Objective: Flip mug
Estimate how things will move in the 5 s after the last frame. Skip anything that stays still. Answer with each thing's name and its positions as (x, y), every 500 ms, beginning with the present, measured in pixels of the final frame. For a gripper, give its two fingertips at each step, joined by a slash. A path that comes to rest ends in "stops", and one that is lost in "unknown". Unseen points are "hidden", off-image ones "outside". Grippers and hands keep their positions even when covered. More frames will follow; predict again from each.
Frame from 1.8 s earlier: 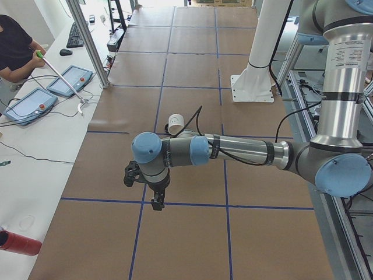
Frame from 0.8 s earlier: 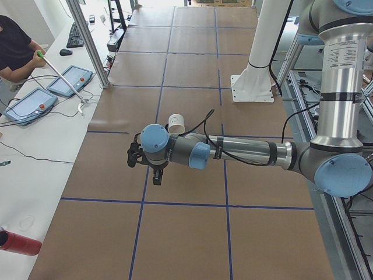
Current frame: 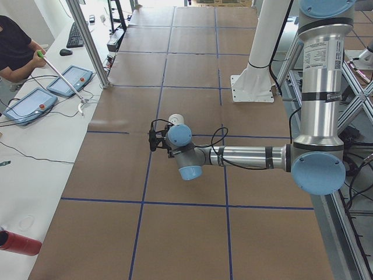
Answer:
white mug with black handle: (175, 124) (175, 124) (175, 124) (175, 124) (175, 124) (175, 122) (174, 121) (173, 116) (173, 108) (172, 101) (171, 85)
robot's left gripper: (169, 152)/(168, 135) (171, 137)/(168, 121) (174, 127)/(171, 112) (175, 129)/(174, 114) (174, 128)/(173, 113) (173, 125)/(173, 111) (173, 122)/(172, 111) (173, 116)/(173, 115) (173, 108)/(173, 107) (169, 94)/(169, 93) (167, 79)/(166, 78)

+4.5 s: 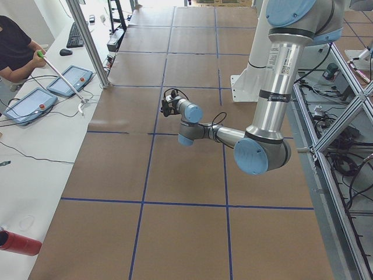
white mug with black handle: (173, 101) (171, 85) (175, 80) (182, 82) (185, 83) stops
robot's left gripper: (169, 94)/(169, 93) (167, 79)/(166, 78) (173, 72)/(173, 71) (180, 79)/(179, 78) (182, 80)/(182, 80) (183, 80)/(183, 80) (183, 79)/(183, 79) (185, 79)/(183, 77) (188, 74)/(183, 67) (177, 74)/(174, 65) (159, 88)/(161, 77)

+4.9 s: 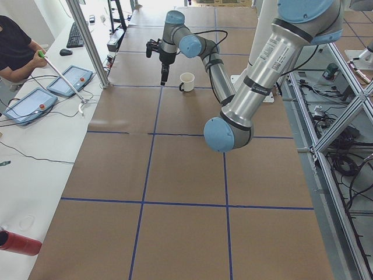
robot's left gripper: (163, 85)/(163, 74) (146, 114)/(154, 101) (145, 182)/(156, 162) (162, 222)/(169, 198) (157, 214)/(165, 192) (164, 215)/(170, 193) (159, 204)/(165, 182) (158, 201)/(164, 180) (164, 203)/(168, 182) (164, 201)/(168, 180) (163, 200)/(168, 179)

